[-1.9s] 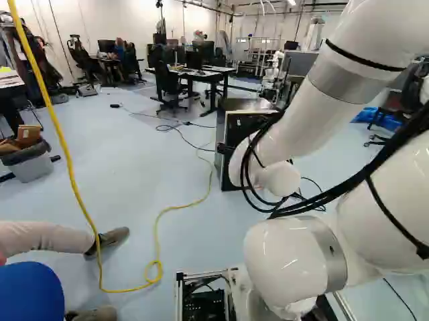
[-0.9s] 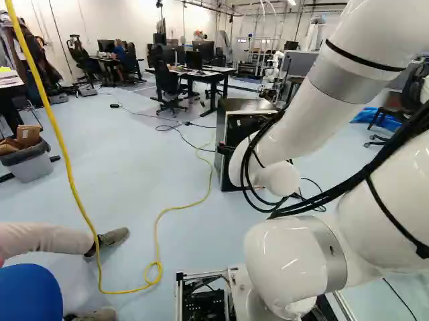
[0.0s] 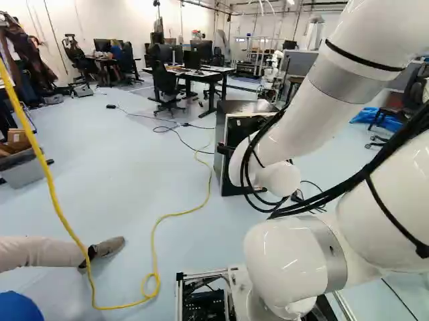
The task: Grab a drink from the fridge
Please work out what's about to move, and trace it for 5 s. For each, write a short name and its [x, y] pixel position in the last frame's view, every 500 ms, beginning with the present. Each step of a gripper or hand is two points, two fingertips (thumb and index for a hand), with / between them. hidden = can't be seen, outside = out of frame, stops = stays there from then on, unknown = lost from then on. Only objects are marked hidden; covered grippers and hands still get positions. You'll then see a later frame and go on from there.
black mini fridge door: [249, 155] [244, 157] [245, 159] [246, 161] [250, 165] [254, 169] [257, 173] [260, 177] stops

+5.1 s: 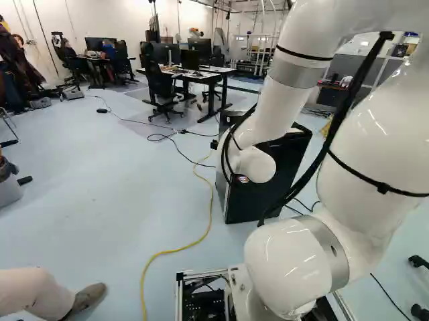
silver game controller: hidden hidden hidden [3, 317] [10, 314] [19, 311] [35, 308] [48, 306] stops
human hand on the right: outside outside outside [2, 310]/[14, 317] [6, 311]/[27, 312] [13, 310]/[39, 307] [30, 307]/[56, 305] [43, 305]/[68, 304] [42, 306]/[68, 303] [41, 306]/[67, 303] [39, 307]/[67, 303]
robot's right gripper: [216, 140]/[243, 141] [218, 139]/[245, 142] [224, 140]/[251, 144] [227, 142]/[253, 147] [228, 144]/[254, 149] [228, 143]/[254, 148] [226, 141]/[251, 147] [229, 140]/[253, 147] [233, 141]/[257, 148] stops

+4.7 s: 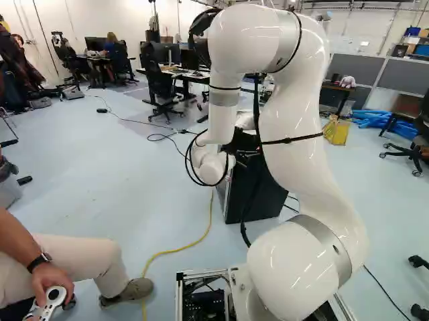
black mini fridge door: [261, 178] [261, 178] [261, 178] [261, 178] [262, 179] [264, 183] [266, 186] [268, 189] [269, 191] [272, 194] [276, 197]
human hand on the right: [41, 306]/[67, 303] [38, 308]/[67, 303] [37, 309]/[67, 302] [36, 308]/[67, 303] [35, 307]/[67, 303] [35, 307]/[67, 303] [34, 307]/[66, 303] stops
robot's right gripper: [234, 139]/[257, 148] [235, 139]/[258, 148] [236, 139]/[259, 149] [238, 140]/[261, 150] [240, 141]/[263, 151] [243, 144]/[267, 154] [247, 147]/[272, 157] [252, 150]/[278, 161] [256, 154]/[284, 166] [263, 158]/[292, 170] [272, 162]/[303, 176]

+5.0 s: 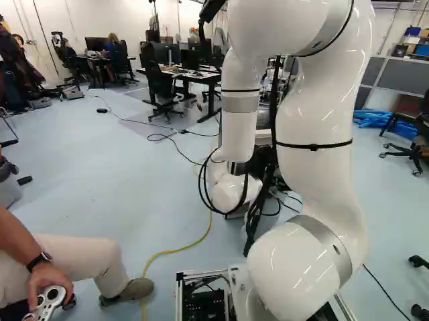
black mini fridge door: [276, 197] [283, 198] [289, 200] [297, 201] [305, 201] [312, 201] [319, 201] [325, 200] [328, 199] stops
human hand on the left: [36, 318]/[42, 320] [36, 318]/[42, 320] [36, 318]/[42, 320] [36, 317]/[42, 320] [37, 316]/[42, 320] [37, 315]/[42, 320] [38, 315]/[43, 320] [38, 315]/[43, 320] [39, 313]/[43, 320] [40, 311]/[43, 320] [42, 309]/[43, 320]
robot's right gripper: [272, 162]/[303, 176] [282, 166]/[314, 182] [294, 171]/[327, 190] [308, 175]/[341, 198] [321, 177]/[352, 203] [333, 177]/[360, 205] [345, 177]/[368, 205] [357, 175]/[375, 204] [369, 174]/[383, 203] [367, 176]/[383, 206] [349, 172]/[375, 199]

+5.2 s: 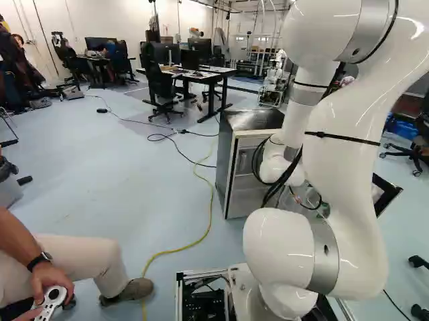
human hand on the right: [39, 303]/[68, 303] [39, 306]/[68, 303] [38, 308]/[67, 303] [37, 311]/[67, 303] [37, 313]/[67, 303] [37, 310]/[68, 303] [39, 309]/[69, 303] [43, 305]/[71, 301] [44, 303]/[72, 300] [43, 301]/[72, 299] [41, 300]/[70, 298]
human hand on the left: [42, 308]/[43, 320] [41, 309]/[43, 320] [40, 310]/[43, 320] [38, 312]/[42, 320] [37, 315]/[42, 320] [38, 316]/[43, 320] [37, 317]/[43, 320] [39, 313]/[44, 320] stops
robot's right gripper: [339, 169]/[368, 194] [312, 163]/[346, 183] [292, 157]/[324, 171] [274, 155]/[305, 164] [268, 159]/[297, 167] [270, 162]/[298, 170] [275, 162]/[304, 171] [280, 163]/[309, 173] [285, 162]/[314, 173] [289, 158]/[318, 171] [293, 156]/[322, 171]

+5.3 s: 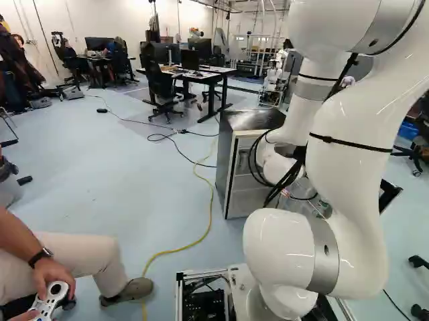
human hand on the right: [42, 299]/[70, 298] [48, 296]/[70, 298] [43, 302]/[71, 298] [42, 304]/[71, 299] [41, 305]/[71, 299] [46, 300]/[72, 300] [56, 291]/[72, 300] [49, 298]/[72, 300] [47, 300]/[72, 300] [49, 297]/[72, 300] [54, 292]/[72, 301]
robot's right gripper: [299, 158]/[327, 175] [303, 162]/[331, 183] [296, 159]/[322, 180] [301, 157]/[325, 178] [305, 156]/[327, 177] [306, 153]/[327, 173] [306, 151]/[327, 171] [304, 153]/[329, 170] [304, 154]/[328, 171] [305, 156]/[329, 174] [307, 156]/[329, 173]

